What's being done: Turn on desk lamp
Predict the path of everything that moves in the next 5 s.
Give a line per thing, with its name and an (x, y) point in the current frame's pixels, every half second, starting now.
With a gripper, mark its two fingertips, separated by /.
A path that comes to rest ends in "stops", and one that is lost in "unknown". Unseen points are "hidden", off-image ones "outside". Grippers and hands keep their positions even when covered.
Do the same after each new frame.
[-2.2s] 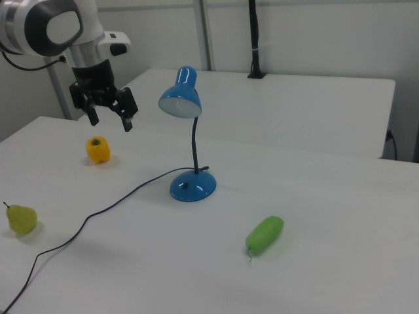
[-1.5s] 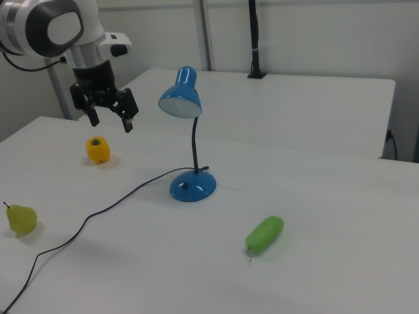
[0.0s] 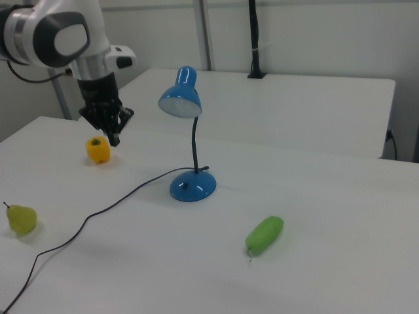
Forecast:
gripper: (117, 145)/(116, 145) (127, 171)/(126, 171) (149, 178)/(149, 178) (168, 174)/(167, 174) (177, 173)/(177, 173) (183, 180)/(183, 180) (185, 180)/(184, 180) stops

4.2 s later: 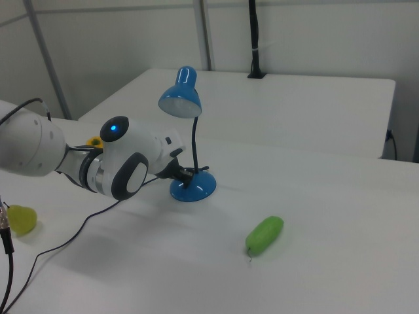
gripper: (188, 182)/(188, 182) (188, 182)/(187, 181) (187, 181)/(187, 181) (187, 181)/(187, 181) (187, 182)/(187, 182) (187, 182)/(187, 182) (187, 183)/(187, 182) (187, 183)/(187, 182) (188, 182)/(187, 182) (186, 181)/(186, 181) (168, 185)/(167, 184)

